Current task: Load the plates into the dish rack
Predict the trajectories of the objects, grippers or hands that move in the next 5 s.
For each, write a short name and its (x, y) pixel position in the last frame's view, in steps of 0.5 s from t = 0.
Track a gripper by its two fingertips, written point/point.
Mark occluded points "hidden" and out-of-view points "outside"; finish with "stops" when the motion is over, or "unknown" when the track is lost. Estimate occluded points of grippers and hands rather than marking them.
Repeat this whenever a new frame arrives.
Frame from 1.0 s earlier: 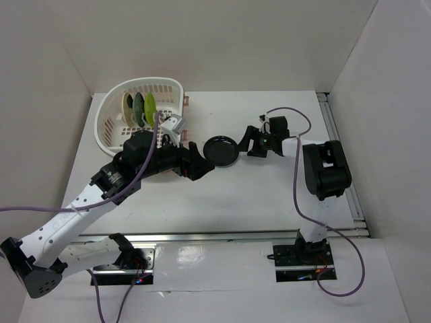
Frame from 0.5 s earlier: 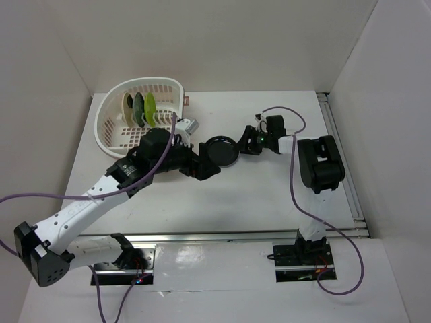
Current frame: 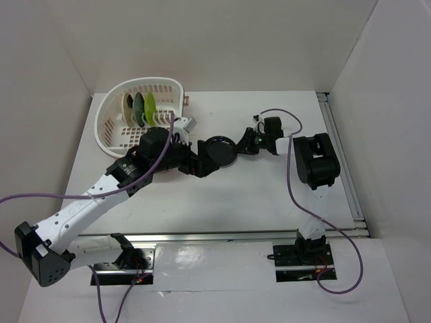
black plate: (220, 151) (226, 147) (238, 120) (235, 130) (236, 133) (210, 99) (174, 91) (167, 99) (169, 105) stops
robot's left gripper: (201, 159)/(218, 165) (200, 153)/(218, 158) (209, 131)/(230, 136) (207, 128)/(227, 133) (221, 129)/(221, 129) (199, 101)/(199, 101) (152, 87)/(152, 87) (144, 96)/(144, 96) (152, 102)/(152, 102) (155, 105)/(155, 105) (156, 106)/(156, 106)
robot's right gripper: (233, 151)/(235, 152) (240, 148)/(240, 148) (258, 118)/(258, 118) (253, 126)/(253, 126) (243, 130)/(255, 129) (245, 129)/(263, 130) (240, 134)/(258, 136) (237, 137)/(255, 138) stops

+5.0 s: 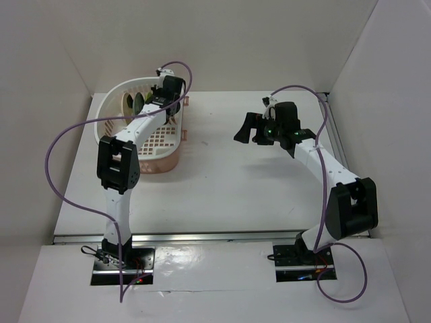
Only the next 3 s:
robot's left gripper: (156, 106)/(156, 106) (158, 107)/(161, 107) (153, 107)/(168, 107) (153, 101)/(174, 101) (140, 93)/(165, 91) (130, 156)/(157, 154) (101, 185)/(126, 181)
robot's right gripper: (235, 138)/(252, 139) (235, 138)/(252, 139) (234, 138)/(251, 140) (233, 139)/(250, 140) (237, 128)/(255, 129) (258, 132)/(283, 131) (283, 169)/(308, 168)

